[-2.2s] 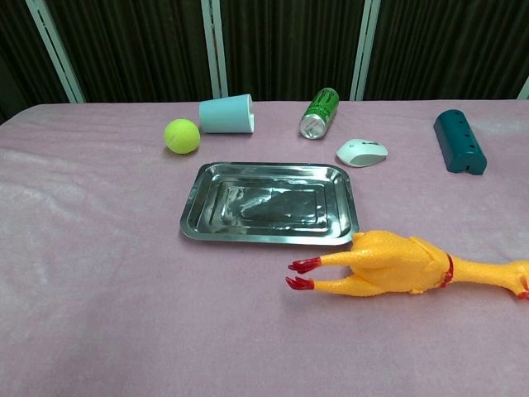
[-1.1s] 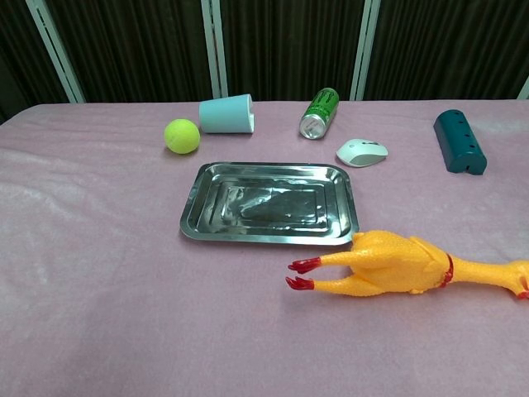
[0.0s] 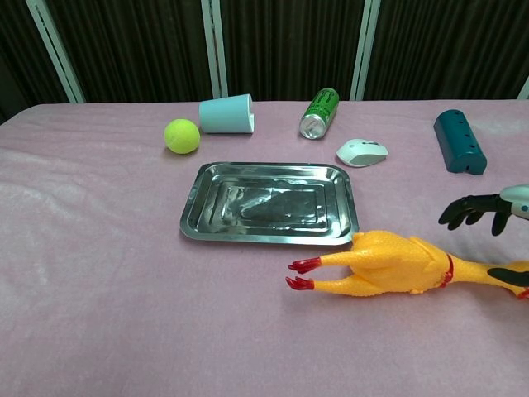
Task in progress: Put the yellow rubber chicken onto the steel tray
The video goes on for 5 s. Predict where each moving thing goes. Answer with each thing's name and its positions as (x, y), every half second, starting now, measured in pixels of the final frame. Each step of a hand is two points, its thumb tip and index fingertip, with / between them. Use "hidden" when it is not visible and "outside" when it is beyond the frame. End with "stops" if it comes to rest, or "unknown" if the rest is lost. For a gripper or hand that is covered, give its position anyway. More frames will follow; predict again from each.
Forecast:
yellow rubber chicken: (415, 266) (415, 266) (414, 264) (410, 251) (412, 235) (399, 218) (379, 196) (371, 184) (371, 181) (375, 180) (378, 177)
left robot hand: outside outside outside outside outside (137, 180)/(183, 83) (202, 205)/(242, 108) (283, 211)/(306, 125) (318, 191)/(334, 136) (330, 180)/(347, 147) (336, 175)/(352, 146)
right robot hand: (488, 271)/(440, 222) (487, 287)/(441, 237) (465, 282)/(447, 252) (467, 266)/(454, 240) (478, 246)/(464, 218) (467, 222)/(452, 194) (443, 203)/(431, 175) (433, 192)/(423, 165) (435, 190)/(425, 162) (438, 189)/(429, 160) (441, 184)/(432, 155)

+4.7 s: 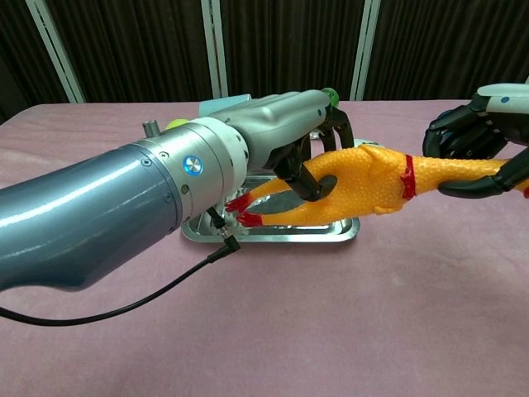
yellow rubber chicken: (377, 181) (379, 175) (380, 165) (381, 163) (383, 170) (380, 174) (381, 173) (388, 168) (398, 160) (371, 150) (317, 147)
left robot hand: (334, 179)/(350, 150) (338, 172)/(353, 143) (336, 196)/(351, 114) (340, 196)/(353, 114) (349, 186)/(356, 126) (349, 184)/(353, 138) (350, 181)/(352, 141) (355, 176)/(353, 113) (306, 146)/(307, 69) (157, 113)/(167, 35) outside
right robot hand: (439, 188)/(430, 159) (443, 181)/(434, 152) (445, 173)/(436, 145) (447, 172)/(438, 143) (449, 178)/(439, 150) (448, 178)/(438, 149) (449, 177)/(439, 147) (457, 175)/(447, 145) (463, 170)/(454, 140) (429, 161)/(422, 133) (365, 154)/(360, 129)

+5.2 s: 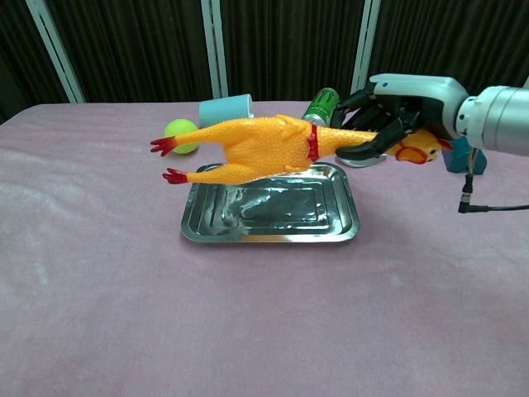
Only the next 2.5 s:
yellow rubber chicken: (293, 147) (282, 164) (282, 181) (283, 199) (283, 208) (283, 208)
right robot hand: (337, 152)/(334, 128) (317, 167)/(316, 146) (321, 179)/(312, 153) (328, 187)/(303, 128) (364, 164)/(341, 103) (486, 101)/(466, 58)

